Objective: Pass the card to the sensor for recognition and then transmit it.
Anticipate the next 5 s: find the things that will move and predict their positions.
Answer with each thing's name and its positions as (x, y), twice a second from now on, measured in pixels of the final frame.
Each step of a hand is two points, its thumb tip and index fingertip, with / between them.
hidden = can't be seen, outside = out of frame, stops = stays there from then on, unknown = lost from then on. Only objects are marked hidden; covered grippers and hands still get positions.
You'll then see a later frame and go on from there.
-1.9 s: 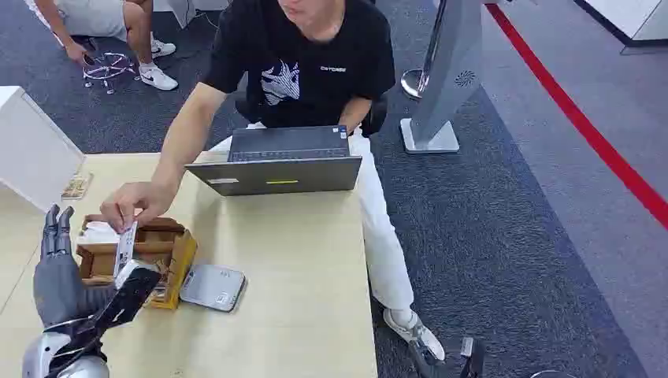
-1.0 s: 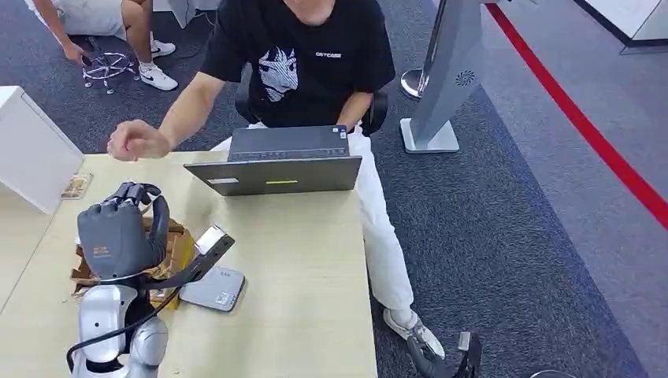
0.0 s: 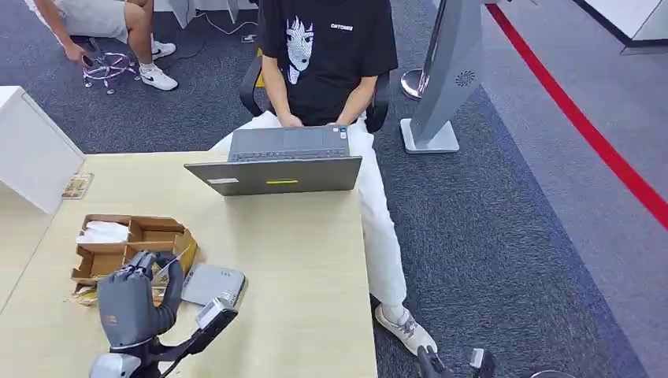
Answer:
white ID card: (170, 262) (178, 275) (187, 285) (193, 287) (194, 287) (191, 275) (180, 242) (147, 164) (120, 120) (142, 127) (158, 132)
left robot hand: (173, 263)/(165, 255) (184, 274)/(177, 266) (194, 283)/(188, 275) (200, 286)/(193, 277) (201, 285)/(194, 276) (201, 272)/(195, 263) (193, 238)/(187, 227) (155, 162)/(146, 150) (128, 118)/(118, 103) (148, 129)/(141, 115) (161, 136)/(157, 122)
right robot hand: (421, 350)/(431, 350) (415, 351)/(425, 352) (409, 351)/(419, 351) (406, 350)/(416, 348) (405, 348)/(415, 346) (403, 344)/(412, 343) (401, 340)/(410, 339) (394, 331)/(405, 329) (384, 325)/(396, 324) stops
human hand (person in black shirt) on the left: (300, 125)/(291, 131) (296, 125)/(289, 131) (295, 124)/(287, 131) (296, 124)/(288, 131) (296, 124)/(288, 131) (296, 124)/(288, 131) (298, 124)/(290, 131) (291, 121)/(283, 129) (262, 110)/(252, 123) (198, 117)/(198, 132) (162, 123)/(167, 137)

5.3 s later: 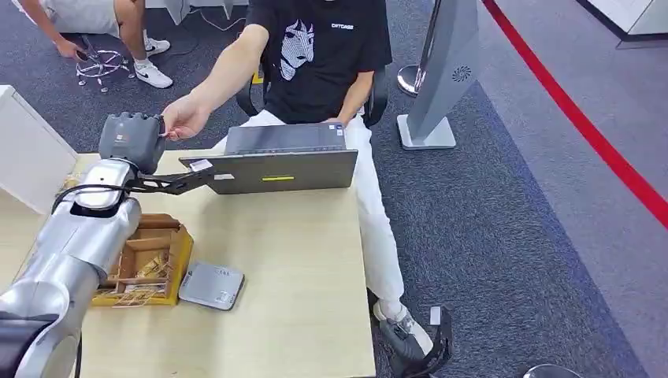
white ID card: (162, 134) (177, 151) (185, 160) (188, 163) stops
left robot hand: (163, 137)/(159, 122) (151, 134)/(144, 83) (143, 158)/(134, 94) (139, 206)/(127, 149) (134, 254)/(119, 204) (150, 272)/(140, 225) (170, 283)/(167, 237) (186, 293)/(189, 247) (179, 301)/(185, 253) (153, 314)/(165, 264) (150, 313)/(160, 262)
right robot hand: (382, 324)/(395, 324) (384, 327)/(397, 327) (391, 332)/(403, 333) (401, 339)/(412, 341) (411, 346)/(422, 350) (416, 347)/(426, 352) (419, 347)/(430, 352) (422, 346)/(432, 352) stops
human hand (person in black shirt) on the left: (165, 125)/(170, 137) (183, 143)/(172, 147) (211, 146)/(193, 148) (246, 134)/(233, 139) (281, 123)/(272, 130) (291, 122)/(283, 129) (295, 123)/(286, 129) (300, 123)/(290, 129) stops

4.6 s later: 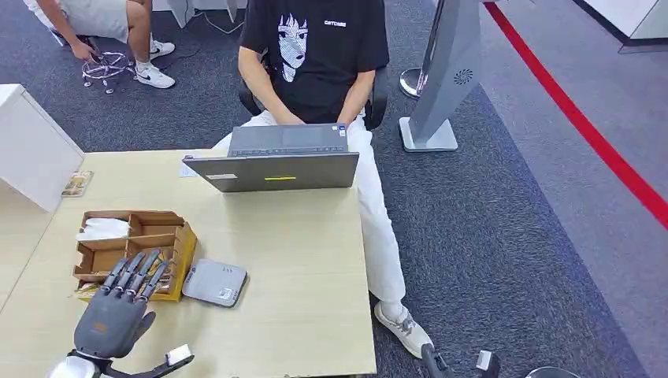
gold patterned card: hidden (135, 293) (135, 293) (135, 293) (137, 292) (139, 291) (139, 291) (138, 290) (133, 285) (129, 261) (122, 205)
left robot hand: (152, 314)/(165, 264) (149, 313)/(159, 261) (154, 314)/(159, 262) (158, 315)/(160, 263) (151, 313)/(151, 260) (142, 310)/(141, 256) (134, 303)/(133, 273) (130, 296)/(130, 282) (125, 290)/(128, 277) (121, 270)/(124, 255) (114, 210)/(117, 195)
right robot hand: (426, 348)/(436, 352) (425, 348)/(435, 352) (424, 348)/(434, 352) (423, 348)/(433, 353) (422, 347)/(433, 353) (422, 347)/(432, 353) (422, 347)/(432, 353) (422, 347)/(432, 353) (422, 346)/(432, 353) (422, 346)/(432, 352) (411, 340)/(423, 345)
human hand (person in black shirt) on the left: (304, 123)/(293, 129) (303, 123)/(293, 129) (301, 123)/(292, 129) (300, 123)/(291, 129) (300, 123)/(291, 129) (300, 123)/(291, 129) (301, 123)/(292, 129) (302, 123)/(292, 129) (302, 123)/(292, 129) (301, 123)/(291, 129) (225, 75)/(210, 85)

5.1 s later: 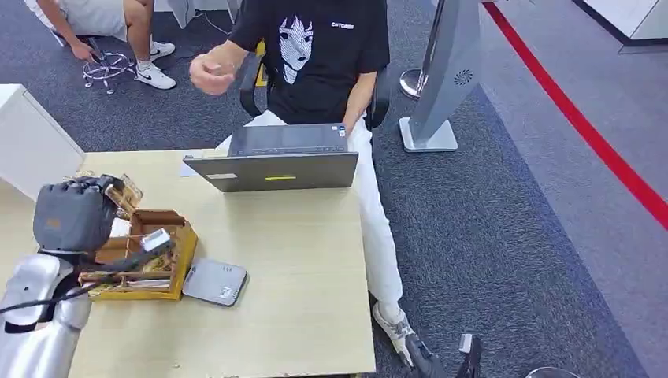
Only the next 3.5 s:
gold patterned card: (121, 194) (93, 147) (119, 135) (182, 165) (196, 173) stops
left robot hand: (113, 198)/(116, 183) (82, 147)/(83, 131) (98, 176)/(89, 137) (108, 234)/(85, 183) (85, 293)/(17, 285) (3, 351)/(0, 360) outside outside
right robot hand: (409, 338)/(421, 344) (397, 331)/(409, 330) (398, 330)/(409, 329) (403, 340)/(413, 342) (418, 353)/(430, 360) (426, 359)/(437, 369) (426, 357)/(436, 365) (421, 354)/(434, 362)
human hand (person in black shirt) on the left: (210, 66)/(194, 76) (93, 141)/(80, 137) (116, 127)/(104, 126) (181, 153)/(166, 155) (217, 126)/(204, 131) (285, 92)/(278, 105) (291, 105)/(287, 118) (292, 108)/(289, 118)
human hand (person in black shirt) on the right: outside outside outside outside (366, 141)/(385, 158) (359, 159)/(382, 172) (363, 162)/(391, 170) (362, 143)/(384, 154)

